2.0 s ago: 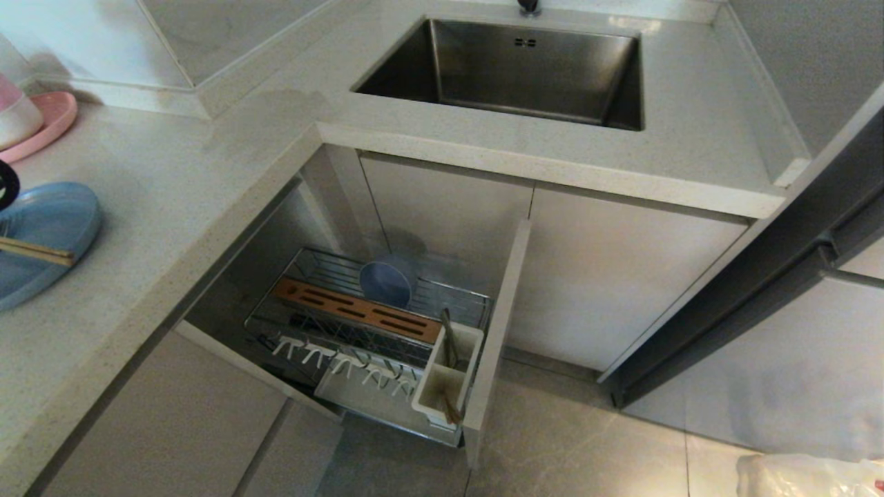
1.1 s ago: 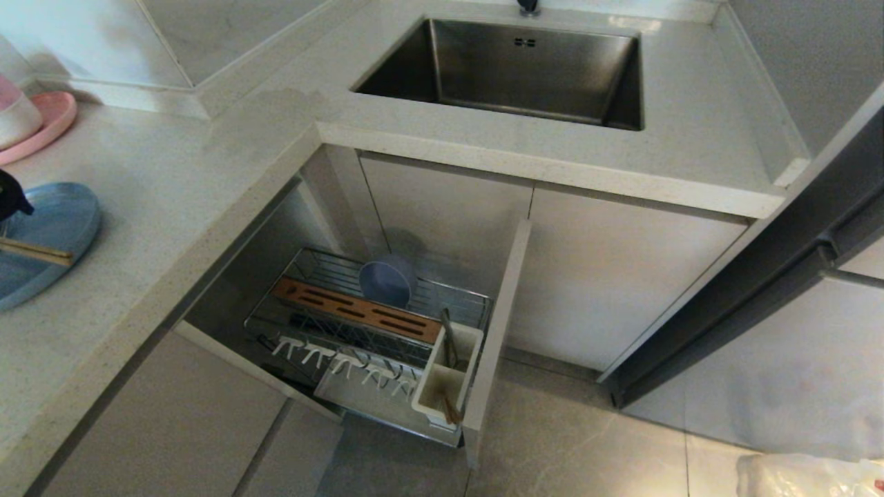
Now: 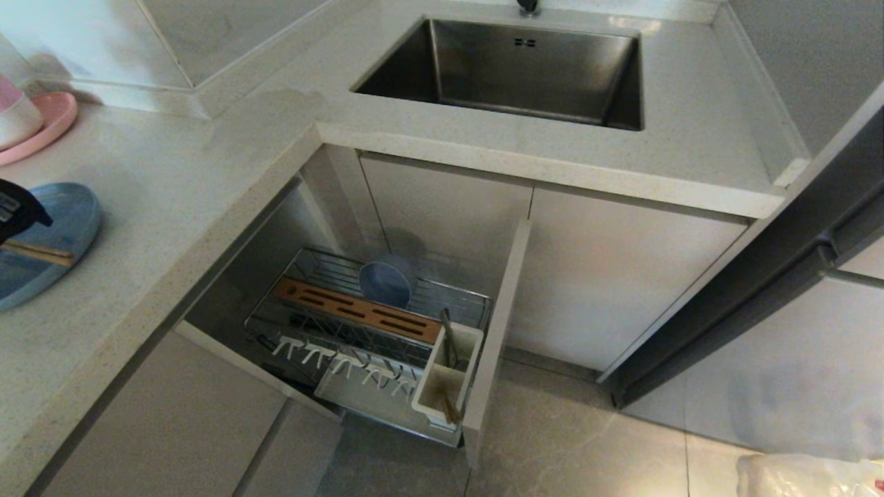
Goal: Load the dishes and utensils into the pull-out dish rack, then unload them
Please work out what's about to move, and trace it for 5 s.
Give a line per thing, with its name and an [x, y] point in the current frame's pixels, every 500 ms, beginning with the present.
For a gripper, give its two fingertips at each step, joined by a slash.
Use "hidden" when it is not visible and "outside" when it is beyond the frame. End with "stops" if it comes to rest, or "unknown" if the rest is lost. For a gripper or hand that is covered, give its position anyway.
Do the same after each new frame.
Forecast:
wooden chopsticks: [25, 248] [25, 248] [17, 260] [9, 262] hidden [3, 193] [71, 263] [173, 368] [271, 419] [318, 422] [346, 422]
robot's left gripper: outside/[40, 223] outside/[37, 227] outside/[11, 253] outside/[4, 251] outside outside [86, 263]/[97, 254] [204, 381]/[216, 376] [308, 411]/[318, 408] [350, 418]/[360, 415] [365, 424]/[373, 421]

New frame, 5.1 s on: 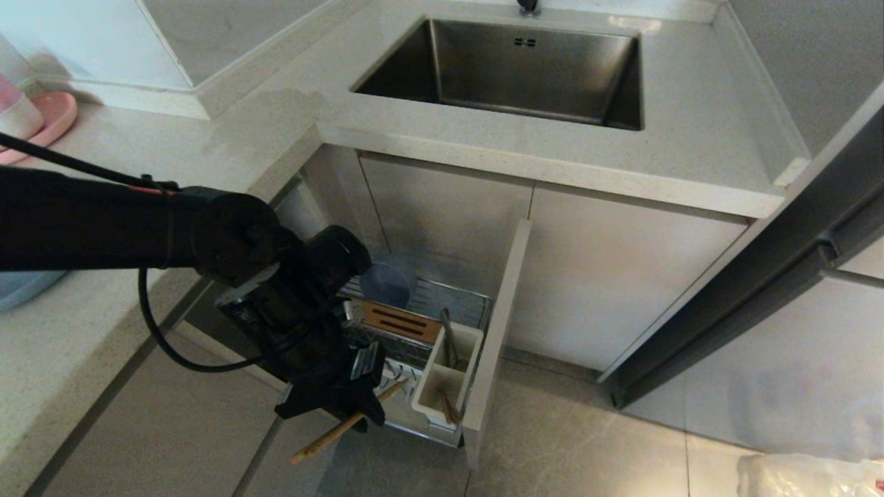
wooden chopsticks: [349, 422] [369, 427] [386, 429] [403, 421] [411, 411] [415, 409] [420, 409] [429, 405] [437, 401] stops
robot's left gripper: [370, 424]/[378, 421] [389, 432]/[398, 430] [407, 430]/[415, 427] [420, 418]/[428, 416] [423, 411]/[430, 409] [427, 411]/[434, 408] [430, 413]/[437, 411] [429, 414]/[437, 412] [413, 415]/[453, 403] [397, 399]/[451, 384] [388, 367]/[422, 359]

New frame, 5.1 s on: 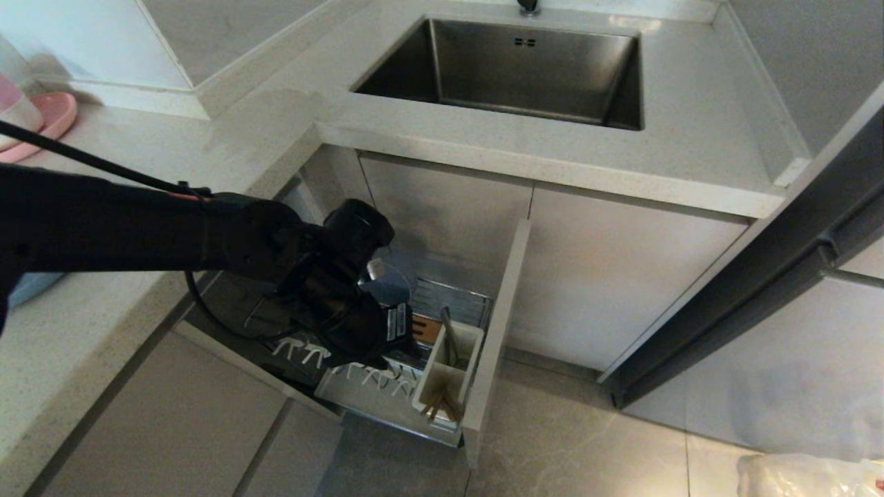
robot's left gripper: [388, 362]/[416, 355] [363, 308]/[365, 308] [266, 231]/[268, 230] [100, 157]/[103, 157] outside outside outside outside outside outside outside

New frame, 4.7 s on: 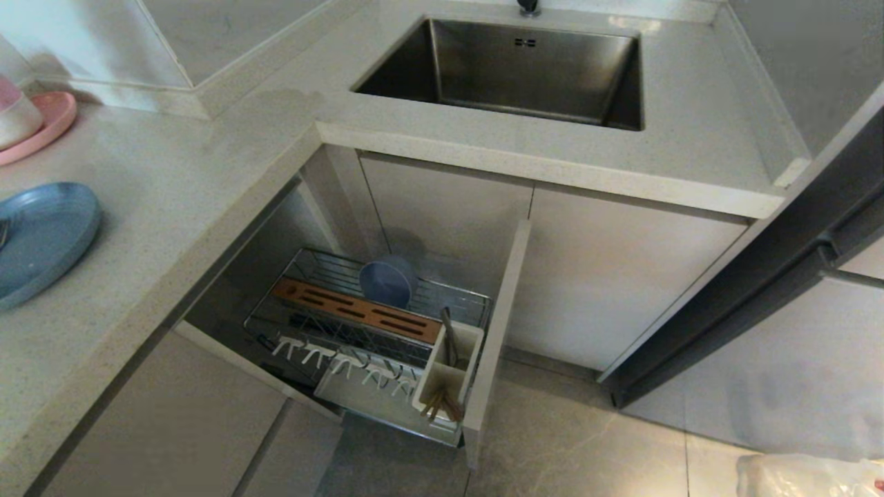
metal fork: [4, 232] [4, 232] [4, 235] [4, 239] [5, 243] [8, 244] [10, 244] [10, 231] [25, 209] [105, 234] [184, 260]
robot's left gripper: outside outside/[12, 254] outside/[26, 258] outside/[42, 260] outside/[46, 252] outside/[46, 253] outside/[20, 261] outside outside [44, 230]/[48, 229] [201, 253]/[205, 254]

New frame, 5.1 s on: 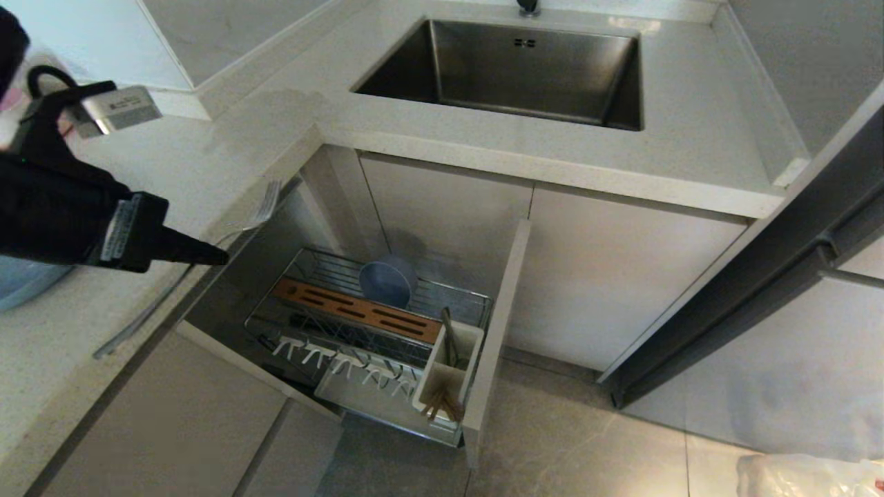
metal fork: [195, 264] [275, 299] [344, 338] [370, 359] [391, 370] [404, 374] [414, 376] [420, 375] [427, 371] stops
robot's left gripper: [217, 257]/[220, 257] [296, 293]/[299, 294] [357, 334]/[359, 335] [389, 362]/[392, 363] [407, 372]/[410, 373] [419, 379]/[421, 380] [424, 379]/[426, 380] [429, 376]/[432, 378] [436, 368]/[439, 369] stops

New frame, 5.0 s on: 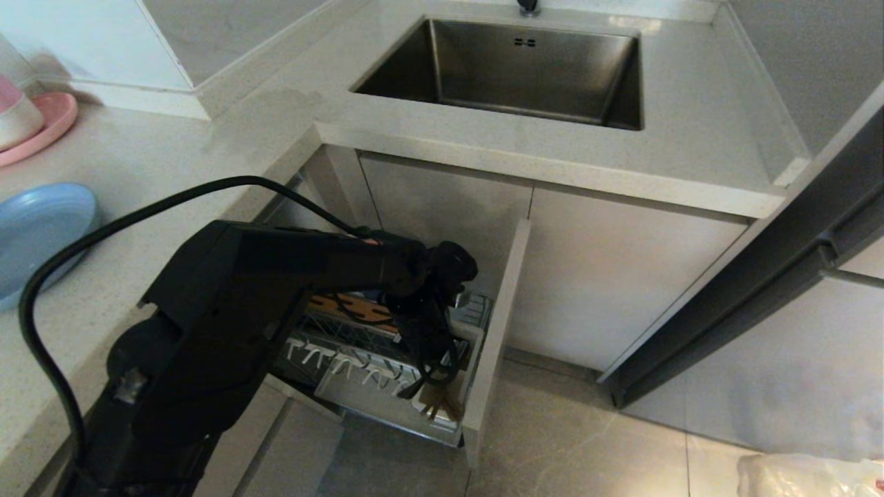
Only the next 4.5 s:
metal fork: [431, 369] [434, 366] [437, 363] [438, 361] [446, 350] [447, 346] stops
robot's left gripper: [440, 366]/[443, 367] [444, 364]/[446, 365] [446, 363]/[448, 364] [445, 362]/[447, 363] [431, 352]/[459, 365] [414, 331]/[458, 349] [401, 304]/[446, 318] [396, 272]/[397, 272] [312, 169]/[314, 169] [150, 56]/[152, 55]

